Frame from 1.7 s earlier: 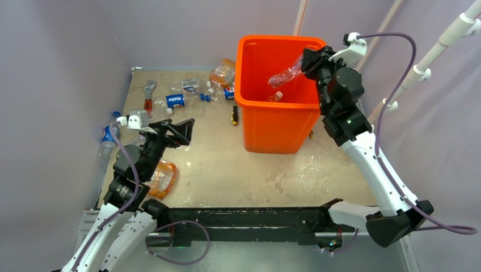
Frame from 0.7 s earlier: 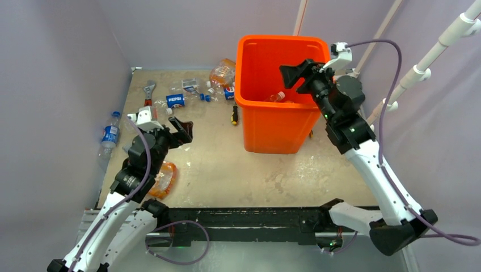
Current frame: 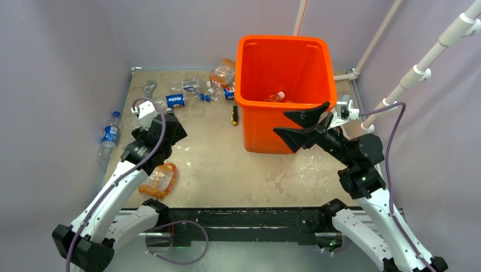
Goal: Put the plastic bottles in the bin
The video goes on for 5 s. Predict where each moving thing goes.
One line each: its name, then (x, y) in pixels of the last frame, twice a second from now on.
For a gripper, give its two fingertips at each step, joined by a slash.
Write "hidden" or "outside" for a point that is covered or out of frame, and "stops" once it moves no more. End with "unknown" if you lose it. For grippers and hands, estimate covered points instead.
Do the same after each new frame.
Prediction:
blue-label Pepsi bottle: (228, 92) (228, 92) (228, 92) (228, 92) (228, 92) (207, 79) (185, 69) (162, 89) hidden hidden (163, 95)
robot's left gripper: (155, 141)/(178, 129) (197, 118)/(216, 108) (211, 108)/(218, 92) (218, 102)/(221, 85) (221, 99)/(222, 88) (215, 103)/(216, 93) (172, 76)/(176, 66) (148, 79)/(157, 72) (164, 108)/(183, 96) (177, 112)/(195, 104) (179, 119)/(196, 112)
robot's right gripper: (275, 126)/(284, 111) (281, 135)/(290, 118) (281, 135)/(290, 119) (284, 130)/(296, 116) (287, 129)/(300, 116) (290, 130)/(305, 117) (294, 131)/(308, 116) (285, 125)/(296, 108) (287, 132)/(298, 114) (285, 134)/(296, 117) (285, 135)/(296, 118)

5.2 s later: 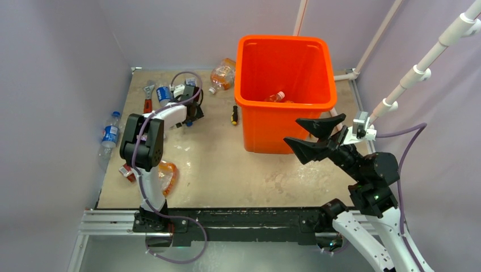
blue-label Pepsi bottle: (178, 105) (179, 105) (177, 62) (199, 72) (216, 82) (219, 86) (225, 89) (235, 94) (249, 102) (243, 97) (242, 90)
robot's left gripper: (181, 123)/(195, 117) (185, 124)/(191, 121) (185, 95)/(192, 93) (207, 103)/(211, 109) (212, 119)/(214, 127) (214, 122)/(216, 130) (216, 122)/(218, 130) (214, 120)/(217, 133) (189, 93)/(193, 116) (200, 88)/(191, 106) (224, 95)/(214, 115)
robot's right gripper: (285, 135)/(296, 118) (285, 136)/(296, 119) (284, 133)/(295, 116) (270, 119)/(277, 98) (247, 95)/(254, 69) (225, 83)/(232, 55) (212, 69)/(220, 43) (219, 75)/(224, 61) (257, 89)/(256, 70) (279, 79)/(275, 59) (263, 74)/(259, 57)

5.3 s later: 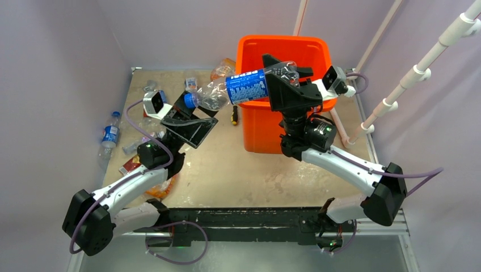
blue-label Pepsi bottle: (243, 87) (240, 95) (251, 104) (241, 64) (248, 41) (274, 62) (280, 84) hidden hidden hidden hidden
robot's left gripper: (225, 97)/(215, 118) (230, 88)/(220, 112) (234, 92)/(229, 107) (216, 76)/(214, 94) (238, 15)/(251, 28) (267, 42)/(281, 51) (273, 63)/(293, 77) (230, 40)/(255, 58) (180, 69)/(211, 67) (158, 100)/(179, 90) (182, 109)/(199, 103)
robot's right gripper: (269, 71)/(266, 55) (262, 82)/(261, 66) (273, 98)/(272, 81) (292, 113)/(300, 86) (311, 130)/(327, 106) (303, 134)/(320, 111) (297, 136)/(314, 117) (306, 130)/(323, 116) (305, 136)/(321, 121) (306, 139)/(322, 124) (306, 141)/(322, 125)

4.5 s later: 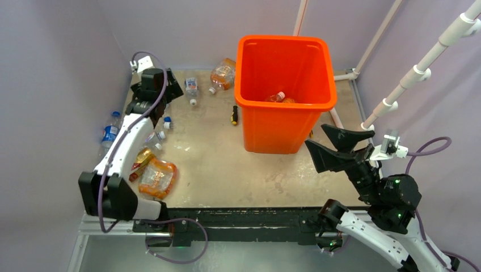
white-label clear bottle: (192, 87) hidden hidden hidden hidden (185, 66) (212, 73) (222, 78) (221, 81) (217, 80) (214, 76)
robot's left gripper: (154, 98)/(176, 88) (180, 110)/(198, 103) (184, 105)/(201, 100) (190, 106)/(196, 104) (188, 107)/(193, 106) (175, 66)/(182, 64) (205, 96)/(209, 102) (206, 112)/(209, 119) (207, 112)/(210, 119) (205, 110)/(208, 117) (203, 107)/(207, 114)
robot's right gripper: (306, 138)/(321, 123) (306, 140)/(322, 125) (304, 141)/(321, 125) (302, 142)/(320, 126) (302, 142)/(320, 126) (289, 132)/(308, 115) (260, 105)/(278, 87) (238, 90)/(247, 73) (224, 82)/(228, 66) (214, 70)/(220, 59) (204, 64)/(211, 58)

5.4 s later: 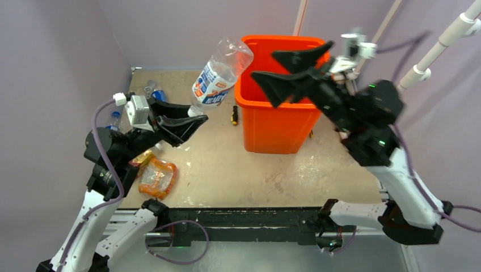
white-label clear bottle: (220, 76) (235, 95) (249, 112) (255, 108) (258, 106) (263, 122) (296, 161) (331, 182) (337, 188) stops
robot's left gripper: (203, 106)/(207, 114) (212, 131)/(214, 139) (222, 132)/(225, 138) (222, 125)/(224, 132) (226, 119)/(227, 128) (230, 113)/(230, 115) (225, 119)/(229, 125) (215, 143)/(225, 147) (213, 142)/(223, 144) (210, 143)/(220, 141) (189, 127)/(206, 118)
robot's right gripper: (254, 71)/(273, 51) (297, 99)/(319, 57) (248, 108)/(261, 71) (252, 118)/(268, 82) (259, 109)/(278, 74) (257, 117)/(275, 84) (252, 126)/(270, 98) (275, 149)/(290, 125) (281, 148)/(297, 146) (288, 150)/(304, 161) (287, 153)/(301, 164)

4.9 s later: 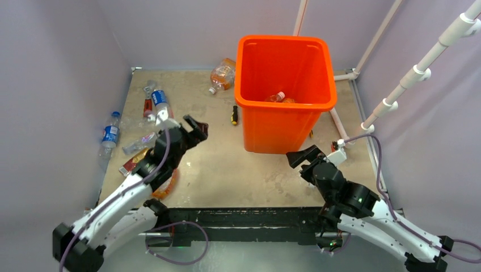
orange-label bottle: (222, 75) (222, 75) (223, 75) (223, 75) (222, 77) (207, 91) (184, 93) (192, 98) (200, 102) (201, 104) (199, 109)
robot's left gripper: (189, 133)/(206, 125) (196, 98)/(213, 94) (197, 96)/(215, 97) (207, 90)/(219, 92) (210, 91)/(216, 92) (191, 89)/(198, 90) (160, 93)/(168, 93) (175, 93)/(180, 95) (164, 97)/(170, 102) stops
robot's right gripper: (288, 153)/(302, 165) (276, 157)/(292, 162) (269, 161)/(286, 161) (268, 161)/(284, 161) (269, 161)/(285, 160) (269, 162)/(284, 159) (260, 173)/(267, 156) (253, 134)/(265, 105) (215, 118)/(229, 85) (193, 119)/(208, 88) (197, 111)/(202, 99)

